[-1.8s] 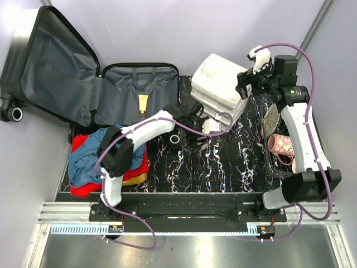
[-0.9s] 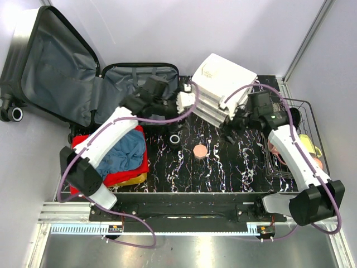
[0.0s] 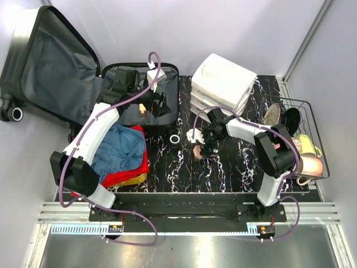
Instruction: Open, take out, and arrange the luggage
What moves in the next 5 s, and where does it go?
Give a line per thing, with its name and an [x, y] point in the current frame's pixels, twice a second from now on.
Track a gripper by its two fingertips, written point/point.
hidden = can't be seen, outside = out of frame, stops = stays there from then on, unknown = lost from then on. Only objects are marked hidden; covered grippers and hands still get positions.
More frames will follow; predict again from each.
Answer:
pink octagonal compact: [200, 151] [199, 150] [197, 92] [199, 71] [203, 75] [207, 78] stops
beige cosmetic tube: [143, 105] [143, 105] [143, 105] [143, 105] [143, 105] [143, 105] [143, 105] [145, 104] [147, 93] [158, 72] [176, 81]
robot's left gripper: [162, 98]/[172, 111] [156, 97]/[167, 109] [151, 96]/[162, 106] [149, 95]/[160, 103] [145, 94]/[157, 102] [131, 86]/[146, 89] [133, 105]/[146, 104] [140, 109]/[149, 108] [145, 101]/[148, 101] [155, 80]/[158, 83] [171, 89]/[174, 93]
robot's right gripper: [204, 158]/[199, 142] [201, 155]/[198, 145] [192, 92]/[197, 79] [198, 83]/[205, 73] [206, 82]/[215, 74] [201, 83]/[214, 72] [202, 73]/[217, 61] [207, 75]/[222, 64] [206, 74]/[221, 66] [189, 61]/[200, 56] [179, 73]/[187, 66]

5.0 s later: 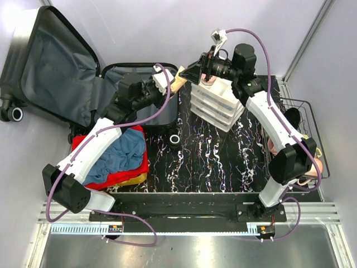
beige cosmetic tube: [177, 82] [177, 79] [195, 71] [225, 55] [237, 56] [237, 59] [238, 64] [239, 64] stops
robot's left gripper: [171, 89]/[174, 92] [172, 86]/[175, 89] [165, 81]/[180, 96] [157, 82]/[173, 94] [154, 82]/[170, 91] [152, 83]/[169, 91] [152, 85]/[168, 93] stops
robot's right gripper: [179, 73]/[188, 67] [181, 72]/[185, 68] [191, 67]/[191, 67] [232, 45]/[232, 45] [242, 45]/[242, 45] [240, 47]/[240, 47] [232, 54]/[240, 50] [229, 53]/[245, 46] [217, 70]/[228, 61] [207, 94]/[215, 85] [213, 95]/[215, 92]

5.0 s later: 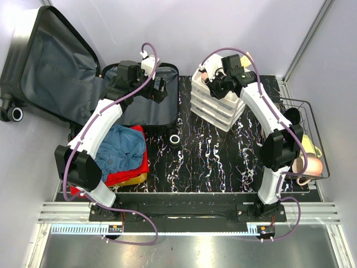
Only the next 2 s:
pink octagonal compact: [209, 76] [230, 63] hidden hidden hidden
beige cosmetic tube: [242, 63] [263, 56] [285, 55] [298, 57] [300, 57]
white drawer organizer: [221, 92] [242, 81] [263, 75] [274, 74] [276, 74]
robot's right gripper: [213, 94]/[215, 92] [228, 78]/[228, 78] [251, 66]/[251, 66] [262, 63]/[264, 63] [256, 59]/[273, 55]

